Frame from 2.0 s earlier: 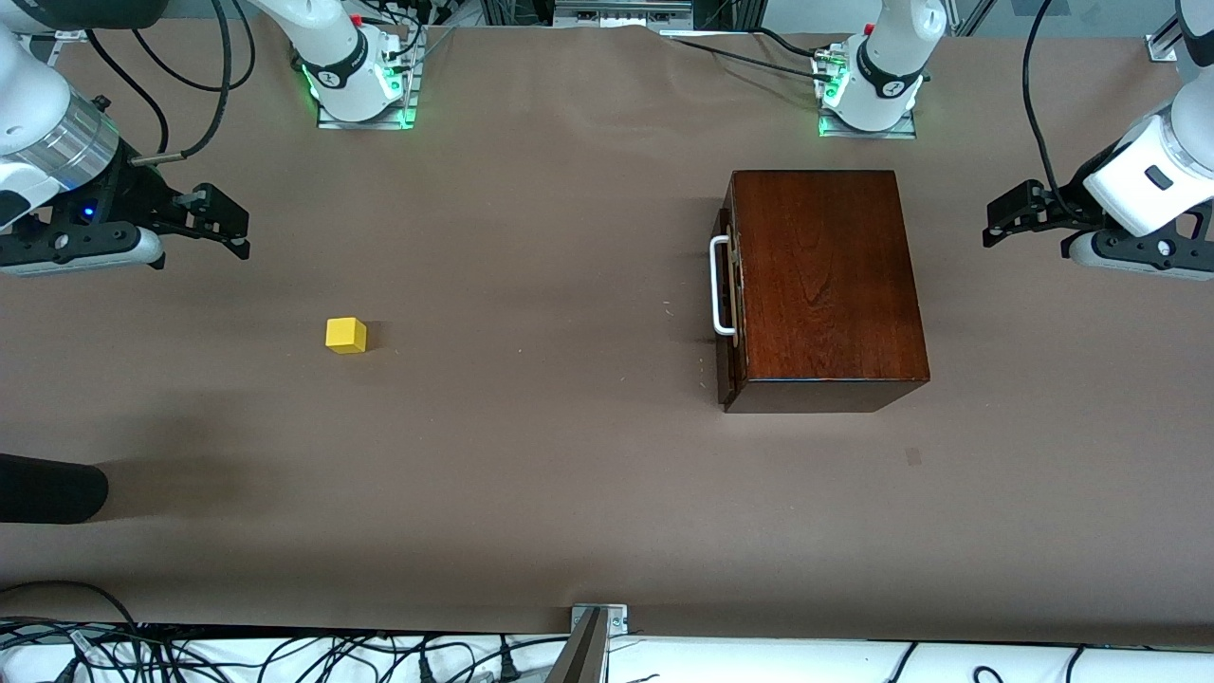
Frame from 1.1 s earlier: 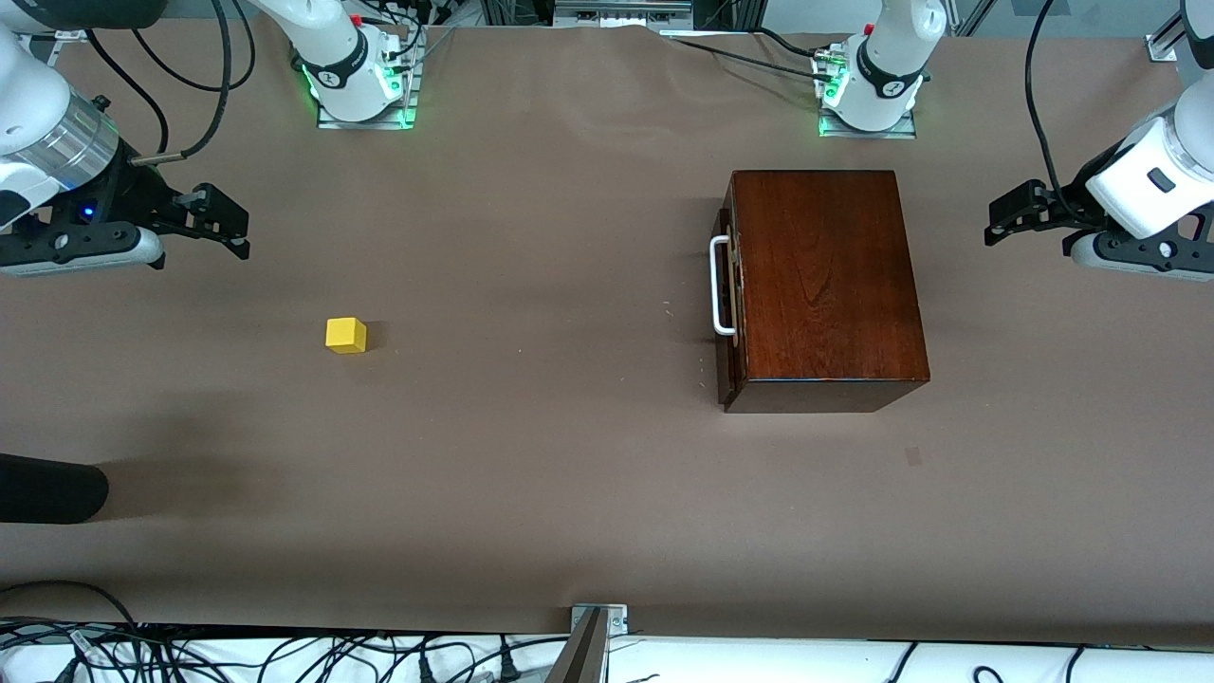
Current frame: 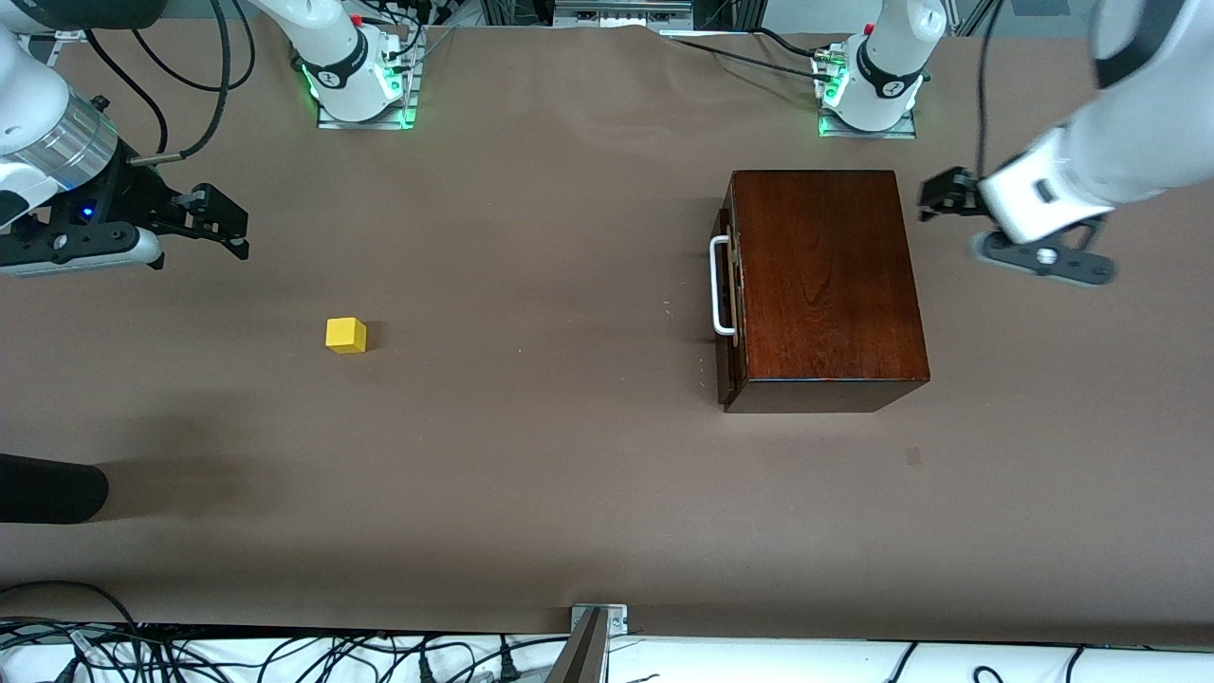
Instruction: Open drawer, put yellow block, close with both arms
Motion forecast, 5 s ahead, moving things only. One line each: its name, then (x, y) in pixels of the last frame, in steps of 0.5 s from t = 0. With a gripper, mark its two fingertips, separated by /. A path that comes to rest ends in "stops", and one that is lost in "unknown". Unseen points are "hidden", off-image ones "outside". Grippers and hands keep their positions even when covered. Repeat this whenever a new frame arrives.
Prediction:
wooden drawer with white handle: (806, 286) (806, 286) (806, 286) (806, 286) (806, 286) (806, 286) (803, 286) (781, 286) (757, 286) (743, 286) (738, 286)
robot's left gripper: (928, 209)/(999, 228) (743, 220)/(810, 232) (676, 253)/(738, 254) (665, 272)/(718, 268) (676, 277)/(728, 273) (671, 281)/(723, 276) (667, 286)/(717, 282) (640, 287)/(691, 282) (606, 288)/(657, 283) (599, 285)/(650, 280) (600, 246)/(658, 243)
robot's right gripper: (164, 262)/(242, 254) (164, 262)/(242, 254) (164, 262)/(242, 254) (164, 262)/(242, 254) (164, 262)/(242, 254) (165, 262)/(242, 254) (164, 262)/(242, 254) (165, 262)/(242, 253) (166, 263)/(243, 254) (167, 274)/(241, 266) (218, 310)/(285, 299)

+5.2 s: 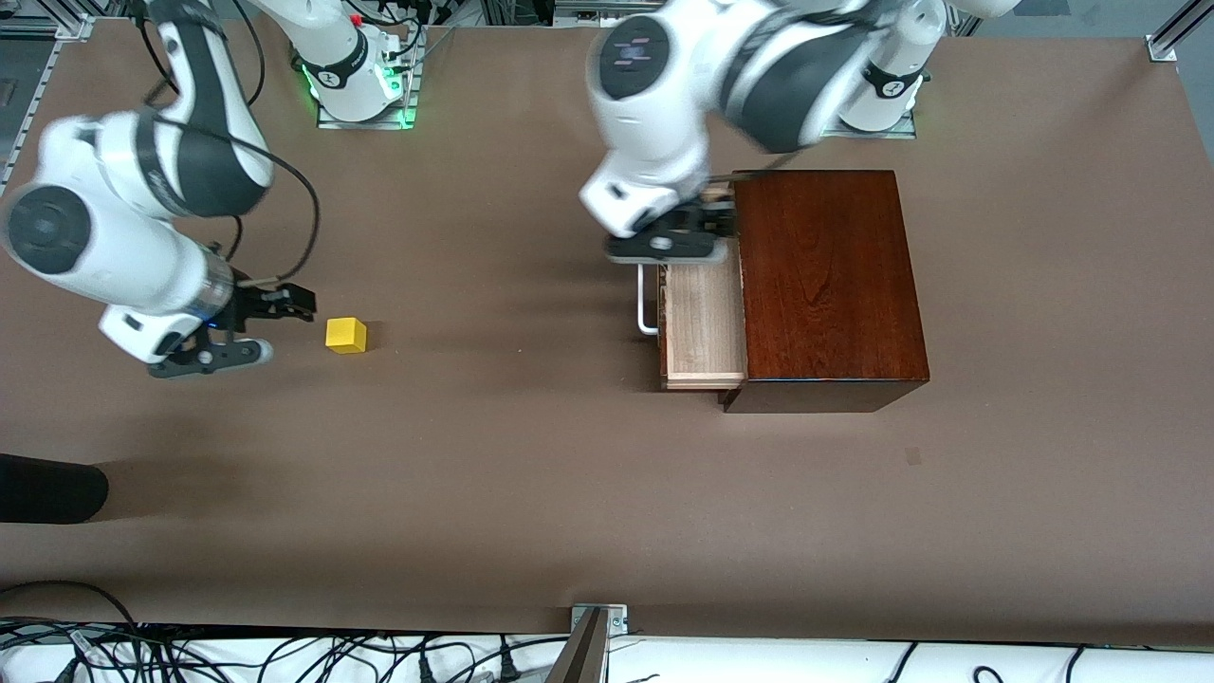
yellow block: (345, 336) (345, 336) (345, 336) (345, 336) (336, 345) (347, 352) (495, 330) (582, 302) (631, 274) (680, 246) (693, 246)
robot's left gripper: (651, 239)/(714, 240) (811, 243)/(887, 257) (921, 244)/(998, 264) (1011, 227)/(1090, 244) (1009, 272)/(1084, 277) (1003, 268)/(1077, 272) (989, 251)/(1065, 261) (983, 244)/(1059, 257) stops
robot's right gripper: (243, 325)/(306, 315) (288, 332)/(342, 327) (313, 335)/(363, 332) (318, 335)/(365, 332) (324, 350)/(353, 346) (312, 358)/(346, 350) (476, 334)/(506, 313) (641, 274)/(659, 245) (688, 244)/(695, 216) (692, 251)/(695, 224) (689, 263)/(689, 236)

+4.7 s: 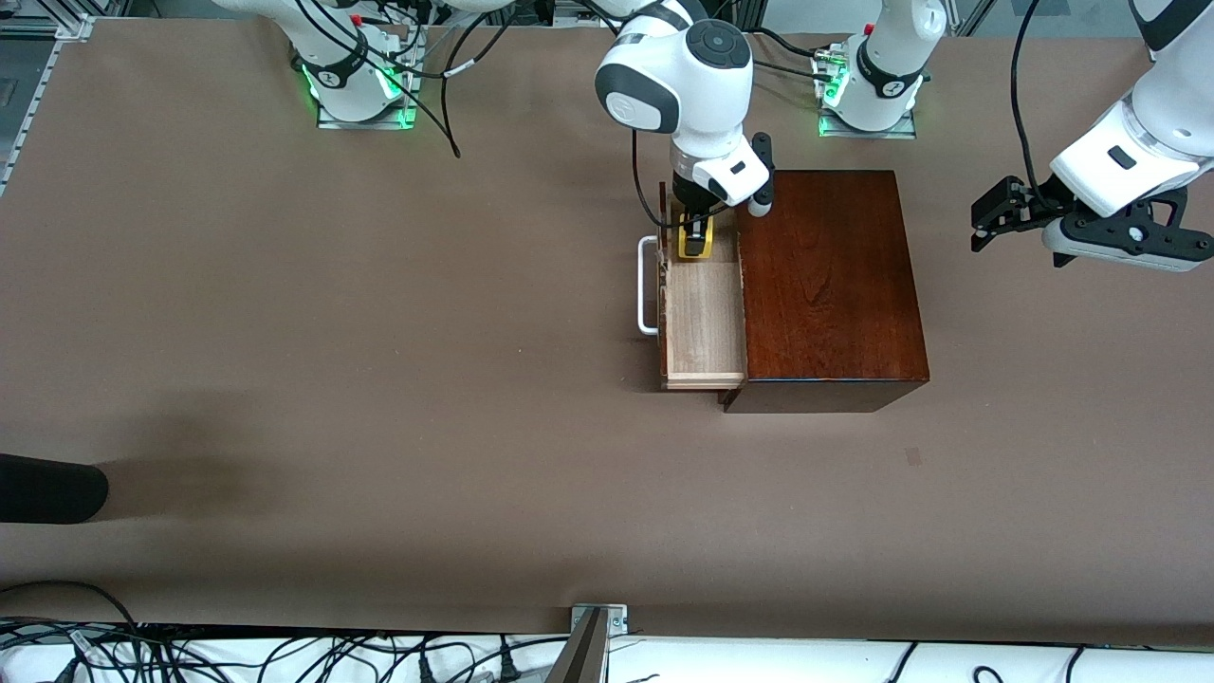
yellow block: (696, 237) (691, 251) (689, 260) (689, 262) (689, 262) (689, 262) (689, 262) (689, 262) (689, 262) (702, 262) hidden
wooden drawer with white handle: (736, 286) (736, 286) (736, 286) (736, 286) (736, 286) (736, 286) (736, 286) (736, 286) (736, 286) (753, 286) (792, 286)
robot's left gripper: (980, 242)/(1057, 257) (976, 241)/(1053, 256) (972, 238)/(1049, 253) (973, 236)/(1051, 251) (971, 225)/(1048, 241) (910, 176)/(972, 222) (771, 154)/(793, 217) (671, 187)/(668, 249) (615, 235)/(598, 285) (646, 253)/(632, 303) (696, 266)/(686, 318)
robot's right gripper: (691, 254)/(693, 227) (688, 268)/(687, 242) (684, 277)/(683, 251) (689, 286)/(687, 241) (658, 281)/(677, 233) (432, 329)/(493, 278) (287, 300)/(364, 259) (163, 258)/(241, 233) (146, 269)/(224, 247) (124, 272)/(203, 254) (128, 255)/(205, 237)

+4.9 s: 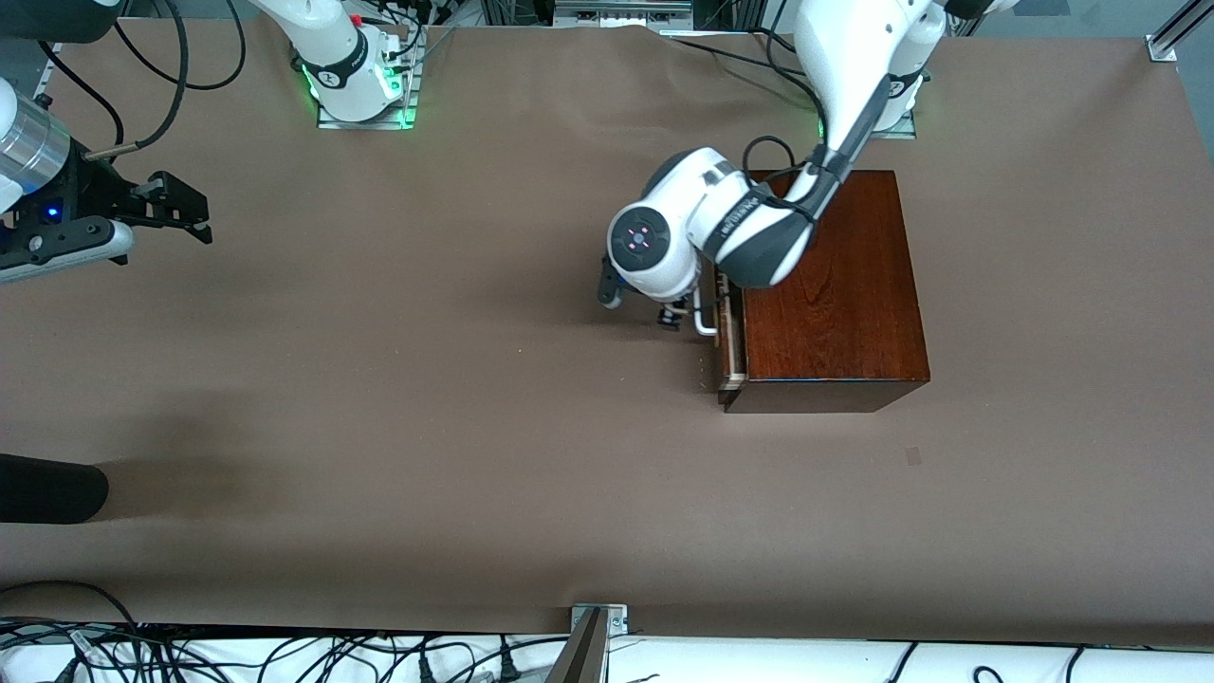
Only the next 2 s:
robot's left gripper: (690, 264)/(679, 315) (704, 269)/(694, 321) (682, 255)/(680, 313) (819, 256)/(855, 315) (905, 286)/(970, 325)

